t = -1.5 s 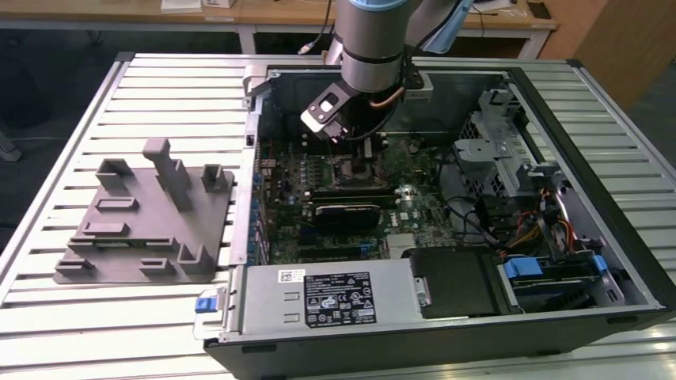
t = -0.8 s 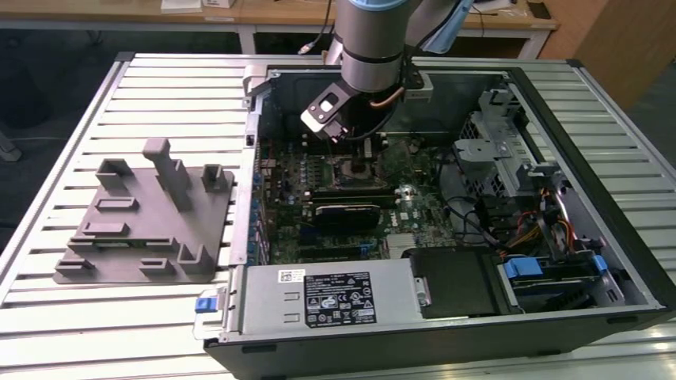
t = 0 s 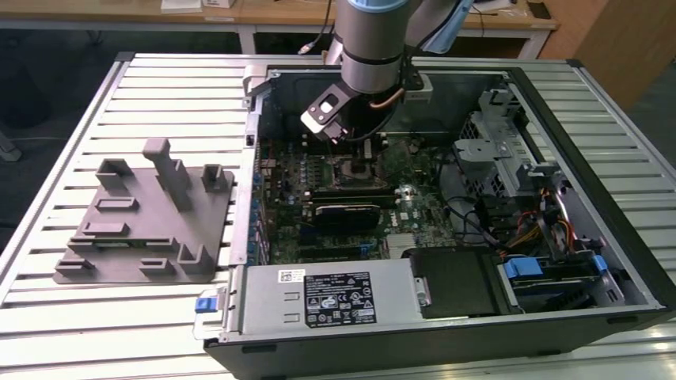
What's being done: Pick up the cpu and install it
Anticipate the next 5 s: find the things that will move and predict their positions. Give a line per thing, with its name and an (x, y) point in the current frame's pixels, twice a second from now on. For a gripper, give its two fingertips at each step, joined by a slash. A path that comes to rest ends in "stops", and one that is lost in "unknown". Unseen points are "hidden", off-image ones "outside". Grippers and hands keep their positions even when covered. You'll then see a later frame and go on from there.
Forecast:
gripper: (356, 173)/(356, 173) (356, 174)/(356, 174) (356, 174)/(356, 173) (357, 171)/(357, 170) (358, 165)/(358, 165) (359, 159)/(359, 159) (359, 156)/(359, 156) (359, 155)/(359, 155) stops

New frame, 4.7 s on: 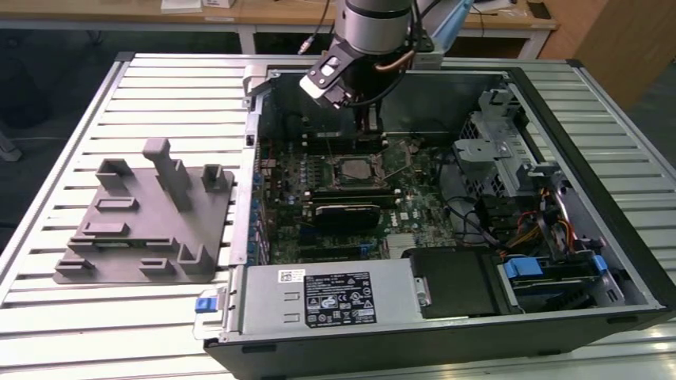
gripper: (360, 151)/(360, 151) (360, 149)/(360, 149) (361, 147)/(361, 147) (361, 147)/(361, 147) (363, 147)/(363, 147) (367, 147)/(367, 147) (370, 147)/(370, 147) (374, 147)/(374, 146) (379, 147)/(379, 146) (384, 147)/(384, 146) (389, 147)/(389, 146)

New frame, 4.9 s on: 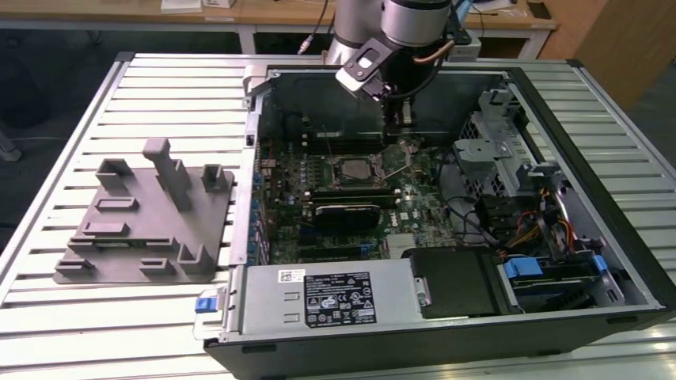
gripper: (388, 147)/(388, 146) (392, 146)/(392, 146) (396, 146)/(396, 146) (400, 146)/(400, 146) (406, 146)/(406, 146) (413, 146)/(412, 146) (417, 149)/(417, 148) (421, 151)/(421, 151) (423, 154)/(423, 154) stops

